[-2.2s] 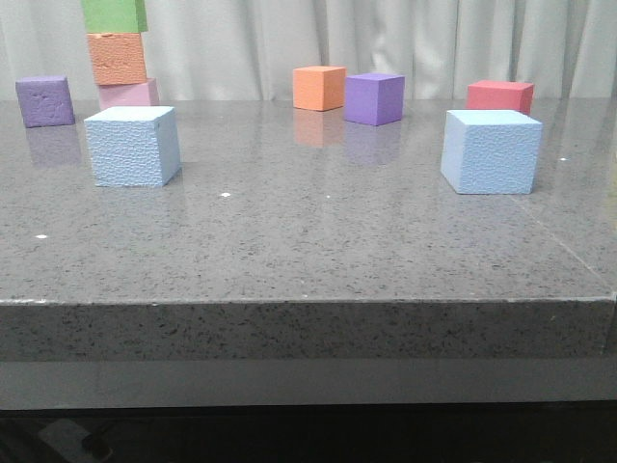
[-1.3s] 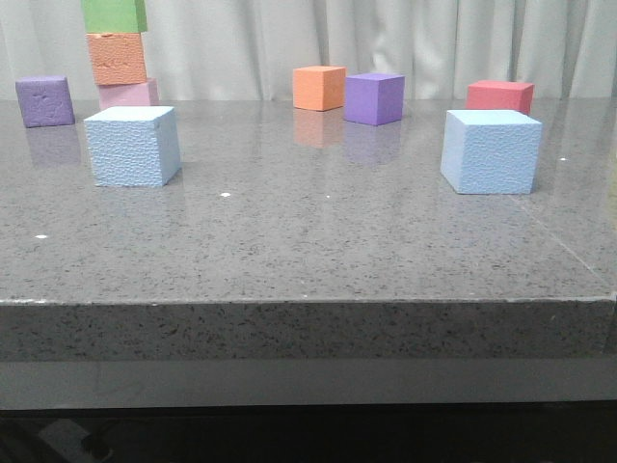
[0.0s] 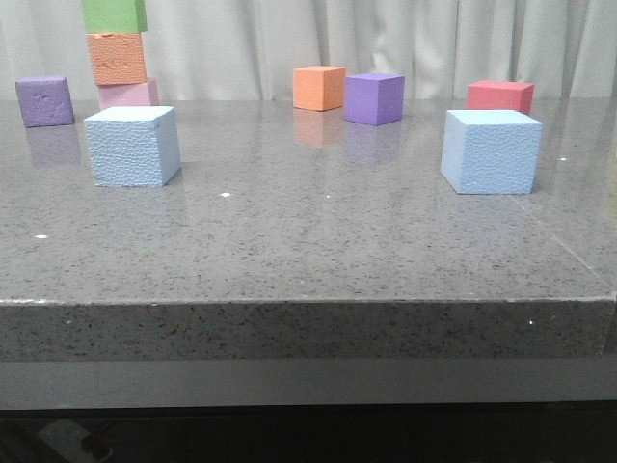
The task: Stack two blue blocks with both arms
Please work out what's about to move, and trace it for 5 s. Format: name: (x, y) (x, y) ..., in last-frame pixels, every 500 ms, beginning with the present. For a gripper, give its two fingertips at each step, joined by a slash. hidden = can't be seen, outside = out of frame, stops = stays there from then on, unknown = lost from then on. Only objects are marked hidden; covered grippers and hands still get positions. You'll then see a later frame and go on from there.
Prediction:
light blue block: (492, 151) (492, 151) (492, 151) (492, 151) (492, 151) (492, 151) (492, 151) (492, 151) (455, 144) (382, 129) (336, 143)
robot's right gripper: outside outside outside outside outside (508, 32)/(582, 29) (447, 75)/(517, 73) (440, 125)/(509, 126) (443, 152)/(500, 153) (345, 126)/(403, 134) (288, 124)/(347, 126)

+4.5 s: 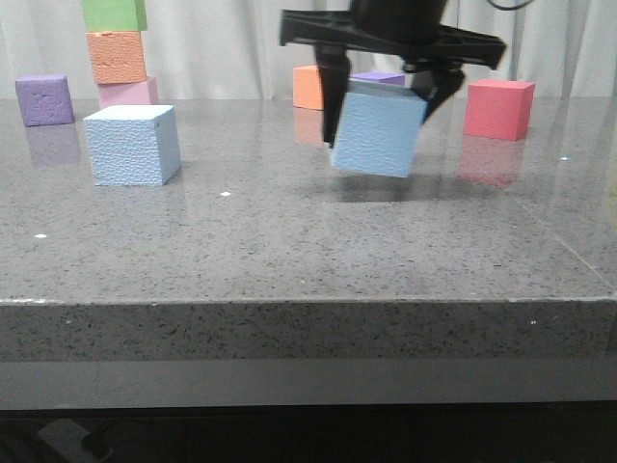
light blue block: (378, 128) (333, 144) (318, 149) stops
robot's left gripper: outside outside outside outside outside outside outside outside outside (78, 68)/(141, 74) (111, 148)/(170, 152)
robot's right gripper: (337, 125)/(395, 133) (286, 123)/(347, 126) (282, 97)/(350, 99) outside outside outside outside stops

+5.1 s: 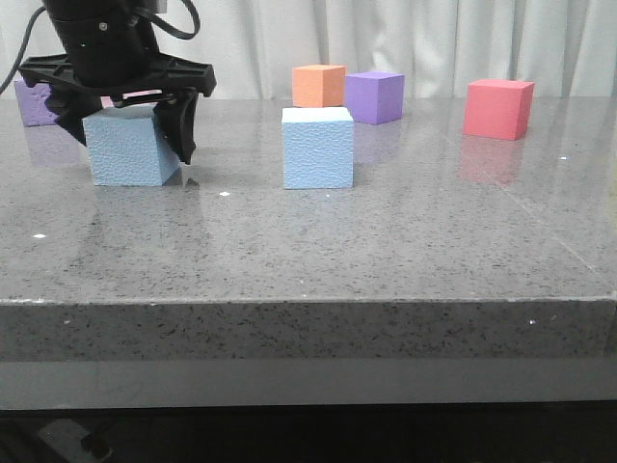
light blue block: (133, 146) (159, 87) (303, 21) (311, 44) (313, 74) (315, 78) stops
robot's left gripper: (114, 151)/(171, 154) (155, 91)/(195, 97) (307, 9)/(320, 23) (323, 34)/(328, 56) (324, 70)/(329, 94) (326, 62)/(333, 92) outside outside outside outside outside

